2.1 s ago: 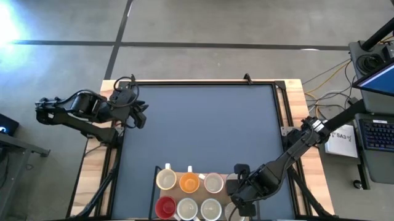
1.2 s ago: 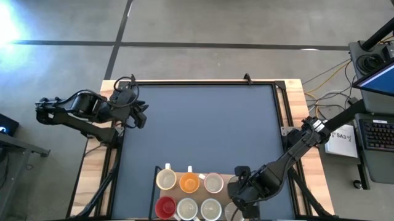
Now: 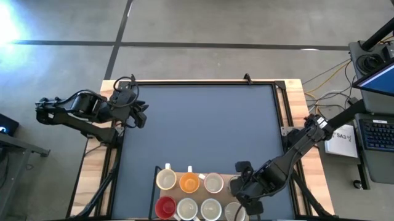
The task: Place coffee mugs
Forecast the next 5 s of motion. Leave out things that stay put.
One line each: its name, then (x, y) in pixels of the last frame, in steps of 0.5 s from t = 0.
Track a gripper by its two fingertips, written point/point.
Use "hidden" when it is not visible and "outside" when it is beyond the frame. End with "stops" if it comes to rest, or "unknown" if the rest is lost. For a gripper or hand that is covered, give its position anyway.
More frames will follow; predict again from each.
robot's right gripper: (238, 197)/(237, 193) (238, 185)/(237, 182) (242, 158)/(241, 156) (241, 139)/(240, 136) (241, 131)/(241, 129) (240, 129)/(240, 127) (241, 121)/(242, 120) (241, 123)/(242, 121) (242, 122)/(242, 120) (250, 116)/(250, 115) (259, 112)/(259, 110)

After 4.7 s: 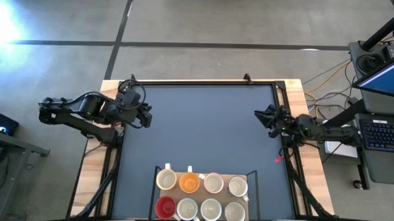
robot's left gripper: (149, 105)/(151, 107) (149, 105)/(151, 107) (148, 104)/(150, 107) (144, 111)/(146, 114) (154, 114)/(155, 117) (156, 116)/(157, 119) (155, 116)/(157, 119) (151, 111)/(152, 114) (146, 103)/(148, 105) (142, 98)/(144, 99) (142, 98)/(144, 99)

